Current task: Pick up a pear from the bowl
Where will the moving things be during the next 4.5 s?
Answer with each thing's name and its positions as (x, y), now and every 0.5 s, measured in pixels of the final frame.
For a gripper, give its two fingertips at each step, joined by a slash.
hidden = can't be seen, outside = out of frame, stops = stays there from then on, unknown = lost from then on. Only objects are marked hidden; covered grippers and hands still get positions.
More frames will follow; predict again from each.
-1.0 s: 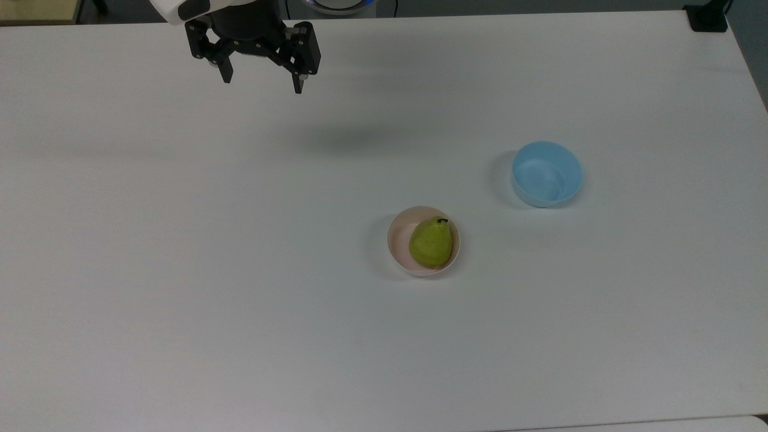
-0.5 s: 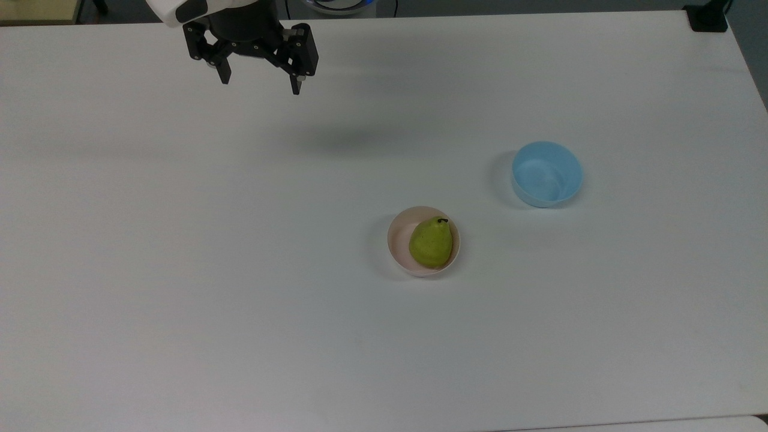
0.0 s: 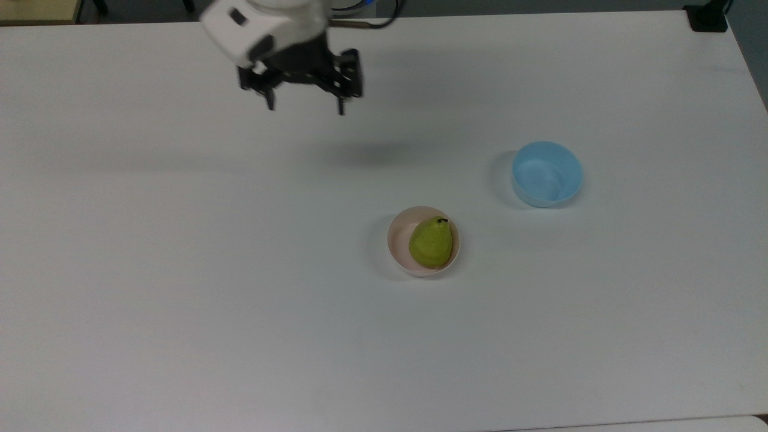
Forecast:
green pear: (432, 242) (432, 242) (432, 242) (424, 244) (414, 246) (414, 245) (392, 225) (326, 177) (291, 175) (294, 183)
gripper: (274, 105)/(337, 110) (366, 178)/(427, 175) (415, 227)/(470, 222) (400, 244)/(451, 241) (395, 247)/(435, 245) (397, 248)/(434, 245) (397, 233)/(437, 232) (304, 178)/(347, 180) (268, 172)/(306, 175) (274, 182)/(312, 183)

